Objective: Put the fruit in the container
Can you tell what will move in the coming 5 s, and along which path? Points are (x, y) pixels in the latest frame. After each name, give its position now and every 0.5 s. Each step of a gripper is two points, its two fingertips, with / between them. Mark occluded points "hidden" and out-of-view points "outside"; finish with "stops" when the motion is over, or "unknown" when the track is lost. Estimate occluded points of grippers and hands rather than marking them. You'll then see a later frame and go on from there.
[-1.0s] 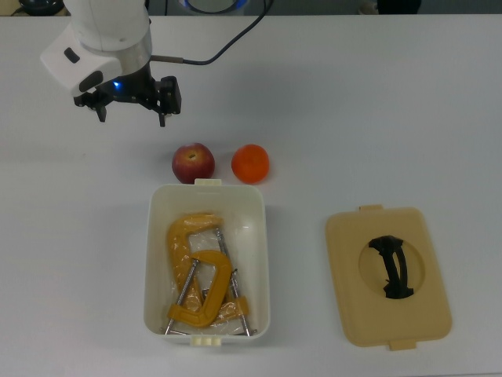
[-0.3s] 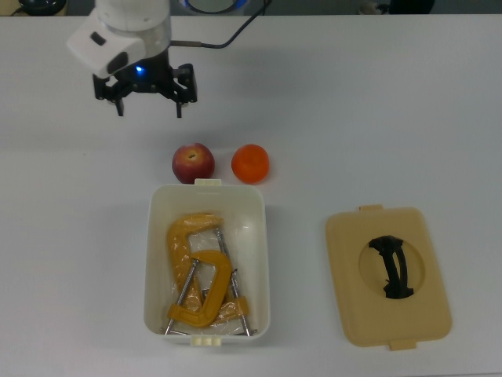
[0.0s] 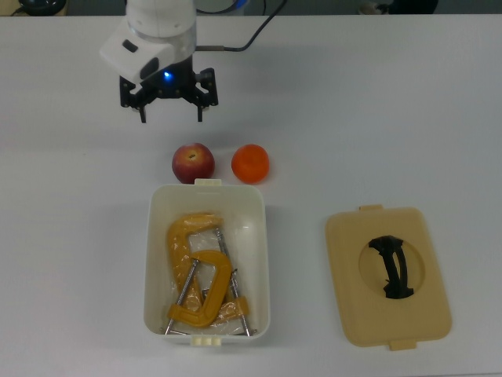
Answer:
red apple: (193, 163) (193, 163) (194, 164) (191, 163) (199, 146) (195, 180) (196, 224) (196, 230) stops
gripper: (148, 121)/(199, 119) (167, 149)/(214, 146) (174, 163)/(219, 158) (173, 165)/(211, 160) (175, 139)/(220, 135) (165, 181)/(215, 180) (167, 192)/(218, 192) (172, 136)/(224, 134) (217, 129)/(263, 121) (225, 147)/(267, 138) (232, 165)/(271, 154)

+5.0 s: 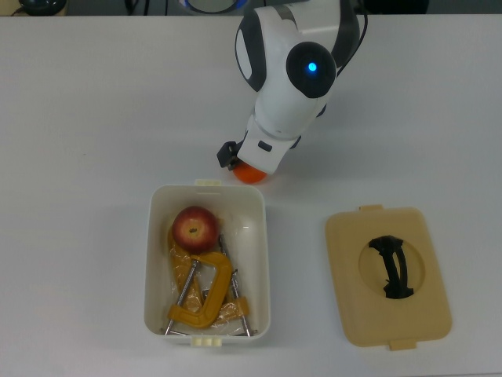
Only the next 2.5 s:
orange fruit: (250, 163) (251, 163) (246, 148) (217, 182) (234, 267) (241, 286)
gripper: (232, 166)/(272, 155) (233, 166)/(266, 157) (224, 150)/(264, 143) (191, 185)/(236, 183) (166, 178)/(221, 178) (130, 129)/(185, 126)

